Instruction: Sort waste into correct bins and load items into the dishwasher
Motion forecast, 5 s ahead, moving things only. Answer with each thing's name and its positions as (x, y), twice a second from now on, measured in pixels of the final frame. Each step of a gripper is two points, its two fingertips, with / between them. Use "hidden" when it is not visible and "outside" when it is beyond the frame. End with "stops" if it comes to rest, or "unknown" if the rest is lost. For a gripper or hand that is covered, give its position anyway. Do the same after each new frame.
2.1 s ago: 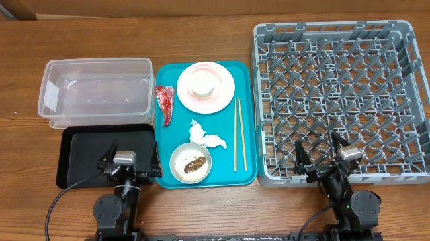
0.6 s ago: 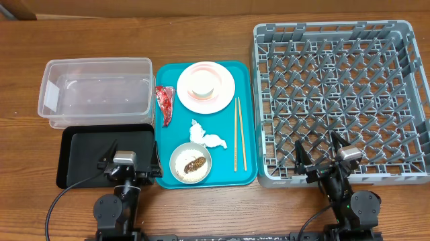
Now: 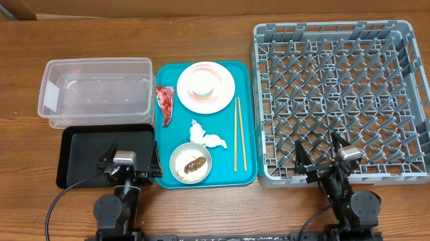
robot's left gripper: (118, 141)/(155, 142) (119, 141)/(155, 142) (119, 141)/(155, 142) (119, 141)/(155, 142) (118, 139)/(155, 141) (132, 138)/(169, 151) (114, 161)/(157, 172) (133, 127)/(144, 129) (156, 128)/(165, 127) (182, 131)/(206, 136) (184, 132)/(209, 140)

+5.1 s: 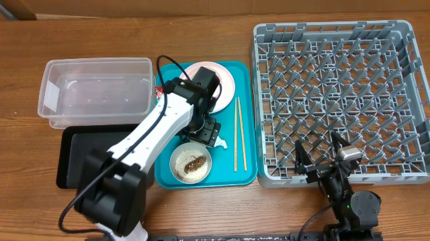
crumpled white napkin: (207, 137) (207, 137) (206, 138) (203, 131) hidden hidden (93, 105) stops
robot's left gripper: (185, 134)/(210, 142) (187, 139)/(212, 146) (194, 142)/(206, 146) (196, 138)/(198, 139) (154, 92)/(156, 92) (95, 96)/(101, 93) (82, 105)/(107, 91) (115, 84)/(116, 84) (171, 106)/(172, 106) (167, 104)/(184, 103) (169, 103)/(181, 105)

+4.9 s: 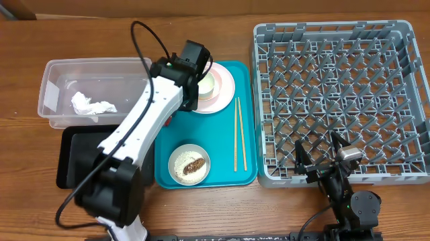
red foil wrapper: (165, 104) (165, 104) (165, 104) (165, 104) (165, 106) hidden (125, 71) (108, 96) stops
robot's left gripper: (168, 102)/(179, 103) (161, 106)/(174, 108) (162, 106)/(176, 107) (162, 118)/(176, 119) (169, 118)/(169, 118) (173, 73)/(173, 73) (126, 76)/(127, 76) (104, 100)/(129, 83) (151, 99)/(167, 93) (219, 157)/(238, 162) (205, 161)/(222, 165)

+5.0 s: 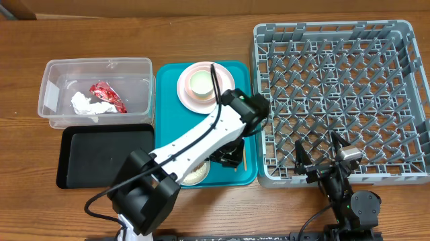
grey bowl: (189, 164) (189, 164) (185, 163) (179, 148) (178, 143) (177, 143) (177, 143) (177, 143) (177, 144) (177, 145) (169, 131)
white rice: (189, 167) (189, 167) (185, 165) (180, 151) (179, 146) (178, 146) (178, 146) (178, 146) (177, 147) (177, 148) (169, 133)
brown food piece: (193, 166) (193, 166) (189, 165) (185, 151) (184, 146) (183, 147) (183, 147) (182, 147) (182, 147) (181, 149) (174, 134)
robot's left gripper: (205, 161)/(222, 165) (202, 166)/(215, 168) (202, 163)/(204, 163) (197, 147)/(200, 148) (191, 139)/(195, 140) (195, 149)/(202, 152) (196, 147)/(204, 150) (194, 148)/(201, 151) (195, 152)/(196, 152) (196, 152)/(196, 152) (189, 133)/(189, 133)

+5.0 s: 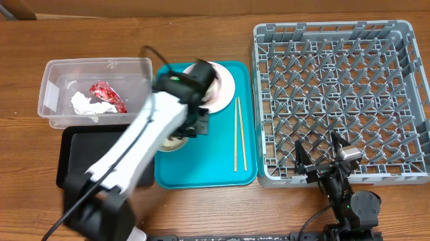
grey bowl: (169, 131) (107, 131) (106, 133) (108, 134) (103, 129) (105, 124) (109, 125) (118, 137) (142, 137) (173, 136) (186, 141)
white rice: (169, 133) (105, 133) (104, 143) (108, 153) (107, 158) (110, 160) stops
brown food piece: (174, 134) (107, 134) (103, 142) (101, 152) (85, 163) (72, 171) (72, 168) hidden hidden hidden (72, 168)
robot's left gripper: (189, 133)/(189, 133) (124, 121)/(124, 120) (111, 124)/(111, 124) (108, 127)/(108, 127) (104, 126)/(104, 126) (101, 122)/(101, 122) (101, 122)/(101, 122) (112, 131)/(112, 131) (145, 131)/(145, 131) (200, 135)/(200, 135) (204, 139)/(204, 139)

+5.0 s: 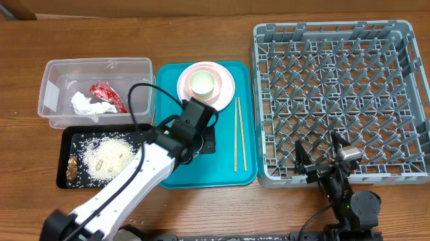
grey bowl: (186, 141) (186, 139) (195, 141) (196, 135) (196, 136) stops
white cup: (202, 83) (202, 83) (202, 83) (202, 83) (202, 83) (202, 83) (202, 83) (202, 83) (203, 83) (203, 71) (201, 52)
robot's left gripper: (204, 139)/(204, 139) (203, 139)/(208, 139) (200, 128)/(213, 128) (180, 109)/(193, 108) (172, 109)/(189, 106) (173, 100)/(192, 96) (181, 89)/(196, 86) (186, 85)/(199, 81) (193, 87)/(193, 87) (194, 84)/(194, 84) (198, 59)/(198, 59)
robot's right gripper: (297, 141)/(330, 133) (297, 141)/(330, 133) (297, 141)/(330, 133) (297, 141)/(330, 133) (309, 135)/(345, 127) (318, 104)/(358, 99) (287, 94)/(318, 93) (280, 99)/(308, 99) (283, 101)/(313, 102) (288, 103)/(319, 104) (264, 86)/(281, 77)

